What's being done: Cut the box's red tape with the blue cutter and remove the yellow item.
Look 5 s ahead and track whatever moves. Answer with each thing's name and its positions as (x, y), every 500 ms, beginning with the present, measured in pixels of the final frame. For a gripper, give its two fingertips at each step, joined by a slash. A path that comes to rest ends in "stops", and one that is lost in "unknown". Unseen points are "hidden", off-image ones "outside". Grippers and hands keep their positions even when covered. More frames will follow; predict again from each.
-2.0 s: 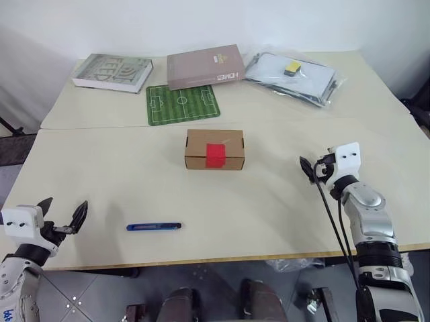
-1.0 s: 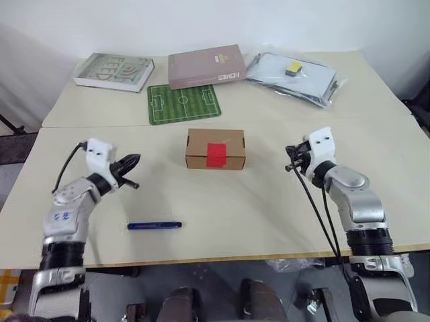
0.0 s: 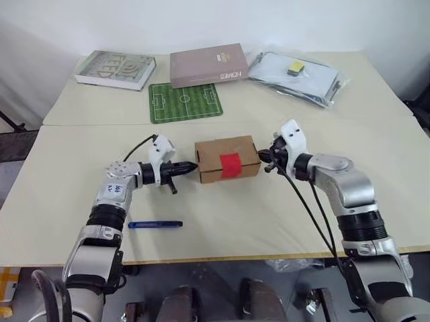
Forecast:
cardboard box with red tape: (228, 159) (242, 162) (247, 166) (248, 170) (254, 177) (257, 184) (260, 191) (262, 197) (263, 199) (262, 196) (262, 194)
left gripper: (196, 164)/(198, 166) (218, 184)/(218, 186) (200, 151)/(202, 153) (220, 162)/(221, 163) (224, 161)/(225, 163) (214, 147)/(214, 149) (220, 155)/(221, 157) (229, 169)/(230, 171) (233, 173)/(234, 176) (234, 170)/(234, 172) (234, 167)/(234, 169)
right gripper: (257, 155)/(259, 153) (261, 132)/(263, 130) (286, 157)/(287, 155) (275, 167)/(276, 165) (279, 168)/(280, 166) (292, 172)/(293, 170) (302, 190)/(303, 188) (313, 207)/(315, 205) (311, 218)/(313, 216) (304, 215)/(305, 213) (296, 213)/(298, 211)

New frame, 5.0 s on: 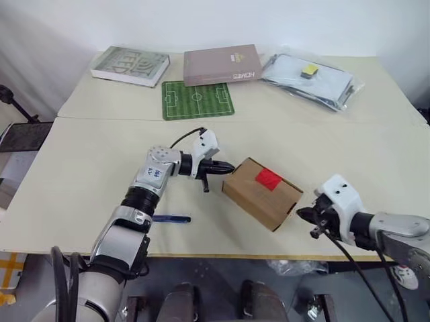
blue cutter: (159, 221) (159, 221) (159, 221) (159, 221) (159, 221) (159, 221) (159, 222) (159, 223) (158, 226) (159, 233) (161, 235)
left gripper: (234, 167)/(234, 169) (173, 146)/(188, 155) (125, 154)/(149, 164) (107, 186)/(133, 203) (126, 205)/(144, 230) (144, 206)/(154, 233) (147, 211)/(153, 231) (150, 216)/(151, 230) (149, 224)/(150, 232) (150, 233)/(150, 240) (152, 234)/(152, 241)
right gripper: (296, 213)/(298, 211) (290, 184)/(303, 168) (276, 163)/(293, 141) (264, 166)/(276, 143) (256, 183)/(263, 156) (250, 199)/(253, 169) (247, 203)/(250, 172) (244, 207)/(247, 175) (240, 206)/(242, 173) (199, 231)/(196, 209) (187, 221)/(188, 217)

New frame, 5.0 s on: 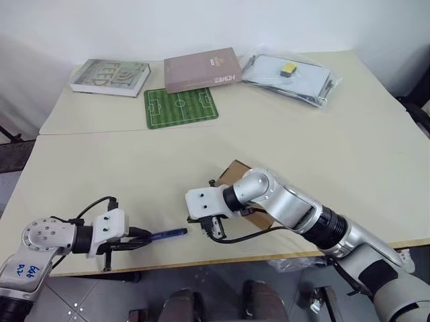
blue cutter: (161, 235) (163, 237) (163, 237) (163, 237) (163, 237) (173, 217) (189, 182) (192, 175) (191, 177) (190, 170) (203, 143)
left gripper: (152, 234)/(152, 241) (154, 235)/(155, 241) (154, 235)/(155, 242) (155, 235)/(155, 242) (155, 235)/(155, 241) (164, 217)/(166, 223) (179, 183)/(182, 188) (183, 176)/(186, 182) (184, 176)/(187, 182) (173, 167)/(185, 184) (130, 171)/(154, 190)
right gripper: (187, 221)/(188, 217) (179, 231)/(177, 227) (177, 233)/(176, 229) (171, 235)/(170, 231) (162, 236)/(161, 233) (193, 189)/(195, 179) (194, 184)/(202, 170) (195, 182)/(201, 170) (196, 178)/(198, 173) (198, 169)/(200, 164) (213, 143)/(214, 138)

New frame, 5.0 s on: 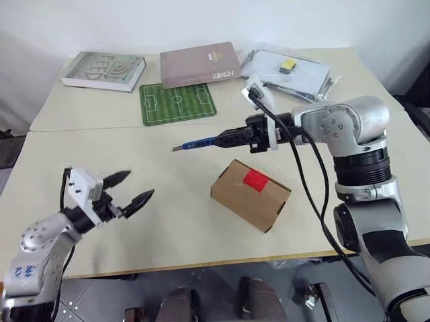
blue cutter: (203, 143) (244, 131) (279, 146) (278, 161) (283, 165) (289, 170) (294, 172) (299, 176) (313, 187) (335, 130) (336, 158)
left gripper: (130, 171)/(154, 190) (200, 172)/(213, 184) (242, 178)/(243, 180) (248, 183)/(249, 185) (250, 184)/(250, 186) (252, 183)/(253, 186) (256, 184)/(256, 187) (257, 184)/(257, 187) (257, 184)/(258, 187) (257, 184)/(258, 187) (255, 182)/(256, 184)
right gripper: (213, 143)/(214, 138) (255, 134)/(256, 129) (286, 150)/(288, 144) (284, 164)/(287, 158) (290, 168)/(292, 163) (297, 173)/(299, 168) (302, 175)/(304, 170) (306, 180)/(309, 174) (320, 191)/(322, 186) (347, 140)/(351, 135) (343, 168)/(347, 164)

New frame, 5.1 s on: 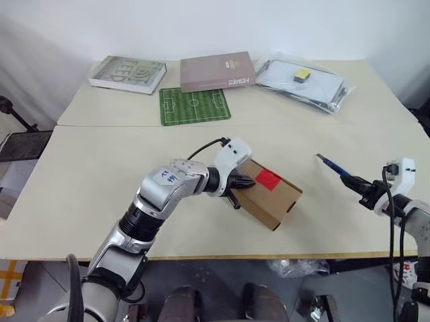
cardboard box with red tape: (261, 192) (261, 192) (261, 192) (258, 192) (246, 187) stops
blue cutter: (335, 168) (330, 175) (330, 175) (330, 175) (330, 175) (330, 175) (330, 175) (330, 175) (330, 175) (330, 175) (326, 174)
left gripper: (255, 181)/(255, 184) (239, 182)/(241, 184) (224, 210)/(224, 212) (232, 194)/(232, 197) (221, 179)/(222, 181) (208, 186)/(209, 188) (237, 168)/(238, 170) (236, 175)/(236, 177) stops
right gripper: (340, 178)/(345, 175) (332, 173)/(352, 171) (289, 166)/(294, 160) (272, 176)/(274, 174) (264, 179)/(265, 176) (273, 172)/(274, 170) (273, 162)/(284, 150) (271, 171)/(287, 154) (276, 176)/(294, 158) (277, 184)/(295, 167) (272, 178)/(284, 166)

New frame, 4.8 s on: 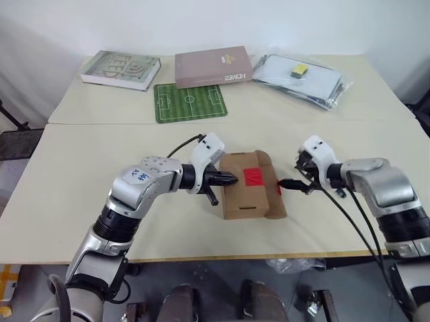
cardboard box with red tape: (251, 186) (246, 185) (244, 184) (246, 182) (254, 174) (263, 166) (266, 175) (261, 178) (256, 181) (252, 183) (256, 178)
blue cutter: (330, 175) (320, 172) (316, 171) (320, 172) (325, 173) (325, 173) (325, 173) (328, 174) (330, 175) stops
left gripper: (237, 178)/(238, 180) (233, 178)/(234, 180) (232, 178)/(233, 180) (234, 178)/(234, 180) (235, 176)/(235, 178) (232, 175)/(233, 177) (228, 167)/(229, 169) (219, 181)/(220, 184) (210, 196)/(210, 199) (207, 196)/(207, 199) (199, 183)/(202, 190)
right gripper: (277, 182)/(295, 166) (263, 171)/(268, 166) (254, 172)/(256, 170) (257, 172)/(258, 169) (263, 158)/(265, 155) (268, 140)/(270, 138) (276, 150)/(277, 148) (277, 154)/(278, 152) (278, 158)/(279, 155) (272, 165)/(274, 162) (267, 163)/(289, 155)

